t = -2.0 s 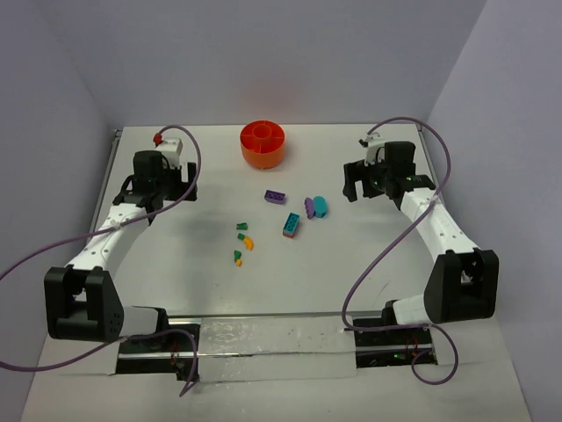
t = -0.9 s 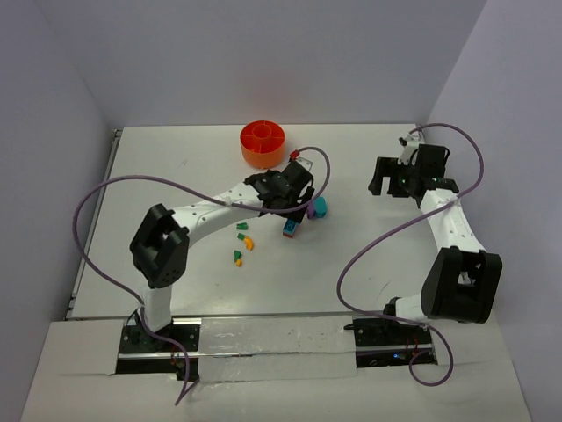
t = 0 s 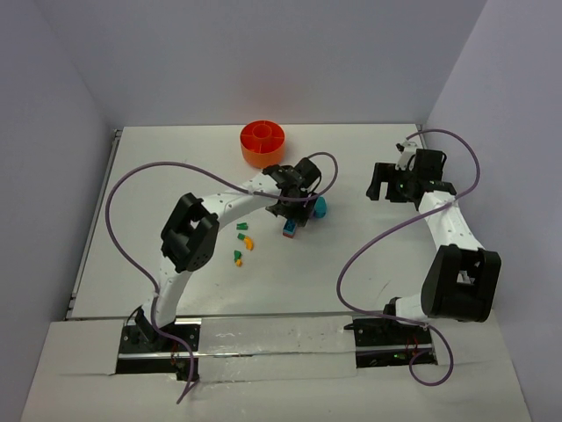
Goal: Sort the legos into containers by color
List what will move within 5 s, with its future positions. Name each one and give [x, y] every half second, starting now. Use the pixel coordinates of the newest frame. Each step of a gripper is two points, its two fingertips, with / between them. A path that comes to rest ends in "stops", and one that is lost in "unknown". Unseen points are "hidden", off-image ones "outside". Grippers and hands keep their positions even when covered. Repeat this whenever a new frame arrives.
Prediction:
teal rectangular lego brick: [292, 223] [292, 223] [291, 223] [289, 222] [287, 219] [286, 186] [287, 194] [287, 200] [284, 202] stops
red lego brick: [292, 227] [292, 227] [291, 227] [290, 225] [289, 223] [293, 188] [294, 197] [295, 203] [292, 206] stops
robot's left gripper: [278, 216]/[299, 225] [282, 219]/[300, 227] [286, 216]/[297, 220] [284, 219]/[297, 225] [286, 217]/[293, 220] [289, 182]/[293, 186] [292, 196]/[294, 200] [293, 195]/[294, 199] [290, 196]/[291, 200] [290, 198]/[291, 201] [291, 201]/[291, 204]
robot's right gripper: [368, 193]/[394, 194] [368, 193]/[394, 195] [367, 194]/[393, 196] [366, 195]/[391, 196] [357, 192]/[380, 192] [310, 190]/[323, 180] [297, 187]/[302, 180] [296, 196]/[299, 189] [298, 198]/[298, 196] [294, 205]/[297, 195] [294, 204]/[295, 197]

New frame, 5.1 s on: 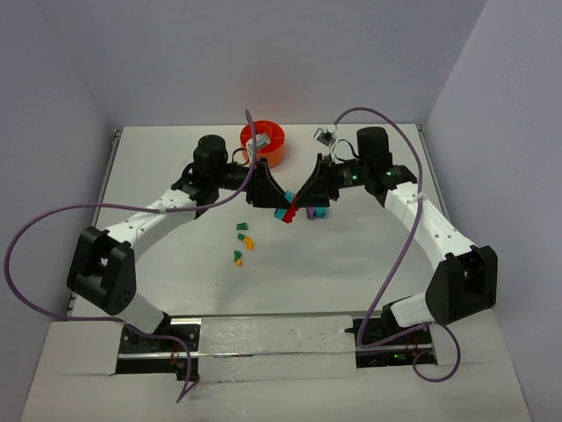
teal rectangular lego brick: [284, 205] [284, 205] [284, 205] [284, 209] [284, 215] [284, 216] [282, 217] [273, 211] [238, 175] [232, 131] [259, 126]
red lego brick: [292, 209] [292, 209] [292, 210] [292, 213] [292, 218] [292, 220] [292, 221] [292, 218] [294, 194] [284, 152] [287, 149]
robot's left gripper: [291, 201]/[291, 205] [291, 201]/[291, 204] [292, 201]/[292, 205] [290, 202]/[291, 209] [287, 200]/[288, 209] [287, 202]/[288, 213] [288, 207]/[288, 212] [275, 200]/[276, 205] [233, 164]/[238, 167] [225, 118]/[232, 120] [254, 117]/[261, 120]
robot's right gripper: [294, 204]/[294, 196] [293, 204]/[294, 197] [292, 204]/[292, 199] [292, 207]/[292, 202] [292, 217]/[292, 210] [291, 215]/[291, 209] [290, 217]/[291, 211] [293, 216]/[294, 210] [293, 189]/[298, 184] [282, 149]/[291, 146] [285, 145]/[295, 143]

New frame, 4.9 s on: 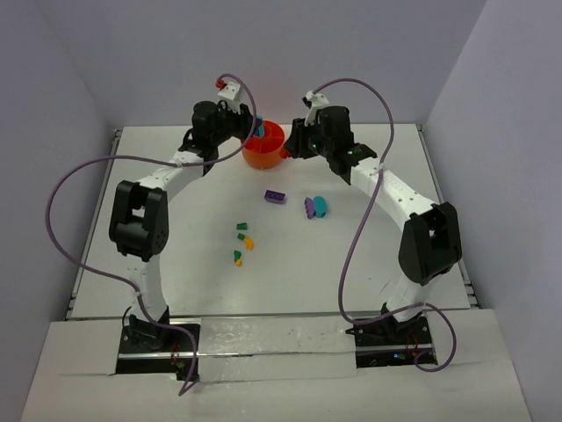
red lego brick: [287, 149] [287, 149] [287, 148] [286, 145] [282, 139] [276, 140] [271, 142] [270, 144] hidden hidden hidden
robot's left gripper: [254, 118]/[260, 120] [255, 112]/[262, 115] [258, 116]/[264, 119] [252, 113]/[270, 119] [207, 82]/[232, 87] [191, 112]/[214, 114] [193, 115]/[215, 116] [193, 115]/[215, 117] [193, 115]/[215, 117] [193, 128]/[216, 132] [212, 143]/[229, 155]
robot's right gripper: [285, 145]/[295, 143] [285, 146]/[295, 144] [285, 144]/[295, 142] [285, 140]/[295, 138] [279, 134]/[289, 132] [272, 141]/[281, 138] [267, 137]/[277, 133] [264, 140]/[278, 135] [266, 147]/[286, 140] [302, 174]/[321, 164] [316, 213]/[328, 195]

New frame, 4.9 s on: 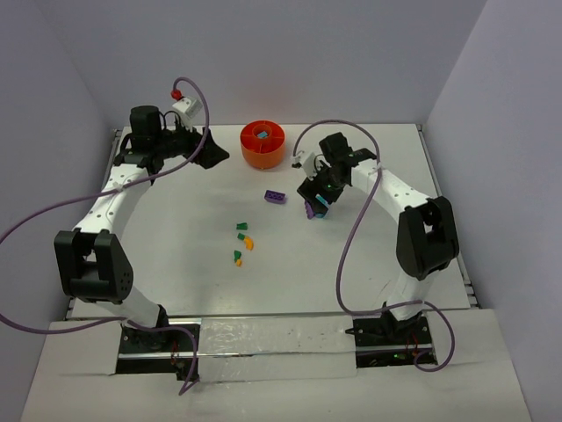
teal oval lego piece: [320, 207] [320, 207] [320, 207] [320, 207] [320, 207] [320, 207] [320, 207] [319, 207] [313, 206] [292, 203] [280, 200]
purple scalloped lego piece: [309, 207] [309, 207] [309, 207] [309, 207] [309, 207] [309, 207] [309, 207] [309, 208] [302, 208] [281, 203] [269, 200]
robot's left gripper: [211, 142]/[229, 154] [222, 148]/[234, 164] [223, 151]/[235, 167] [225, 153]/[236, 168] [224, 153]/[236, 168] [223, 153]/[235, 168] [223, 153]/[236, 168] [224, 152]/[236, 166] [227, 175]/[238, 178] [250, 180]/[260, 180] [263, 190]/[272, 189]
robot's right gripper: [315, 212]/[327, 194] [335, 206]/[335, 182] [326, 213]/[321, 190] [322, 216]/[316, 195] [320, 216]/[315, 196] [318, 216]/[313, 198] [319, 216]/[315, 199] [319, 216]/[316, 200] [312, 212]/[311, 195] [285, 206]/[282, 185] [280, 209]/[278, 188]

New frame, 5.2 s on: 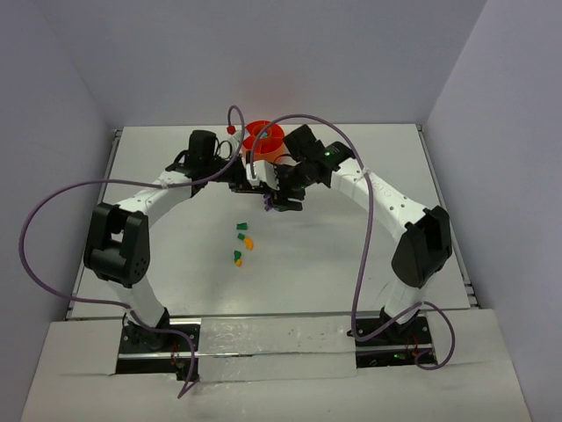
teal oval lego piece: [279, 200] [279, 201] [278, 199] [276, 197] [272, 200] [274, 207] [274, 207] [274, 207] [278, 188] [275, 142] [264, 118]
purple scalloped lego piece: [268, 200] [269, 201] [268, 199] [264, 197] [259, 201] [261, 207] [261, 207] [260, 206] [246, 194] [226, 167] [225, 152]
robot's left gripper: [265, 191]/[273, 189] [270, 192]/[273, 190] [271, 194]/[274, 193] [267, 193]/[269, 192] [259, 193]/[259, 198] [265, 201]/[265, 208] [266, 201]/[265, 207] [266, 202]/[266, 208] [239, 185]/[240, 191] [226, 157]/[230, 161] [225, 143]/[229, 147]
robot's right gripper: [279, 210]/[276, 188] [280, 211]/[277, 188] [279, 208]/[276, 185] [282, 214]/[281, 183] [282, 192]/[282, 173] [274, 204]/[273, 190] [274, 211]/[273, 199] [274, 208]/[274, 201] [287, 194]/[288, 186] [270, 134]/[277, 126] [263, 121]/[271, 115]

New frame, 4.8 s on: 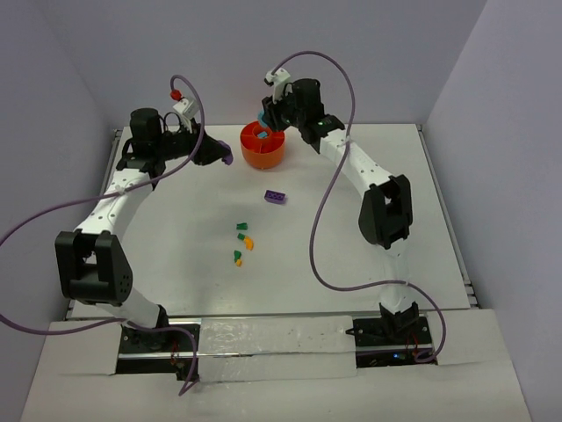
purple scalloped lego piece: [225, 153] [226, 149] [226, 150] [228, 142] [235, 137] [241, 138] [243, 142] [247, 137] [249, 137] [251, 143] hidden
robot's left gripper: [225, 146]/[230, 150] [225, 143]/[230, 147] [226, 145]/[230, 148] [226, 136]/[231, 139] [231, 131]/[236, 134] [241, 132]/[247, 137] [243, 137]/[249, 142] [246, 134]/[252, 139] [250, 133]/[255, 138] [246, 132]/[257, 143] [264, 109]/[270, 127]
robot's right gripper: [263, 119]/[271, 113] [261, 117]/[269, 111] [260, 128]/[268, 123] [253, 133]/[274, 119] [279, 97]/[304, 84] [307, 113]/[332, 102] [307, 118]/[332, 107] [306, 119]/[331, 108] [306, 123]/[330, 112] [307, 131]/[331, 120] [347, 132]/[373, 124]

